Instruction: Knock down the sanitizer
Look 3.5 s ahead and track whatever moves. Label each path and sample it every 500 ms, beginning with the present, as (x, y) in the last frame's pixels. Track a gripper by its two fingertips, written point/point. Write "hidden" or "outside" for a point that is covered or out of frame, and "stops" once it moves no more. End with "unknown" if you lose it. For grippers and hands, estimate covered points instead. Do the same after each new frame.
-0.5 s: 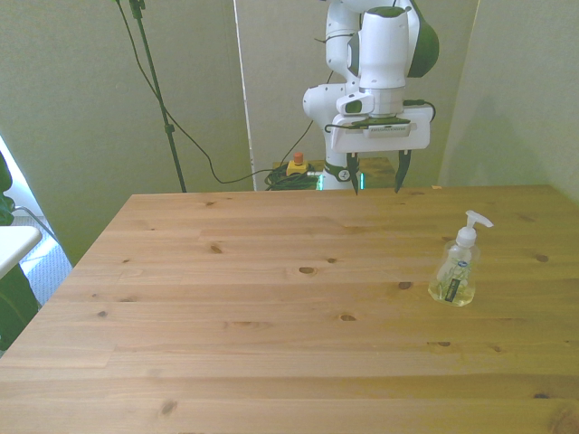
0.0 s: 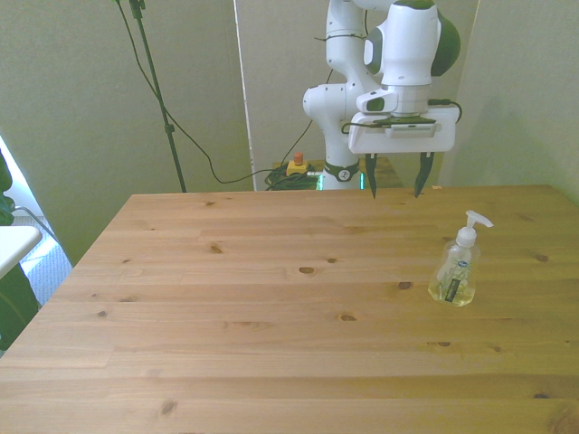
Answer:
clear sanitizer pump bottle: (457, 267) (457, 267) (457, 267) (457, 267) (465, 276) (491, 323) (498, 344) (498, 344)
gripper: (373, 193)/(411, 191) (405, 220)/(447, 222) (428, 241)/(465, 242) (438, 248)/(460, 249) (448, 259)/(452, 260) (453, 280)/(453, 280) (464, 268)/(464, 268) (435, 223)/(435, 223)

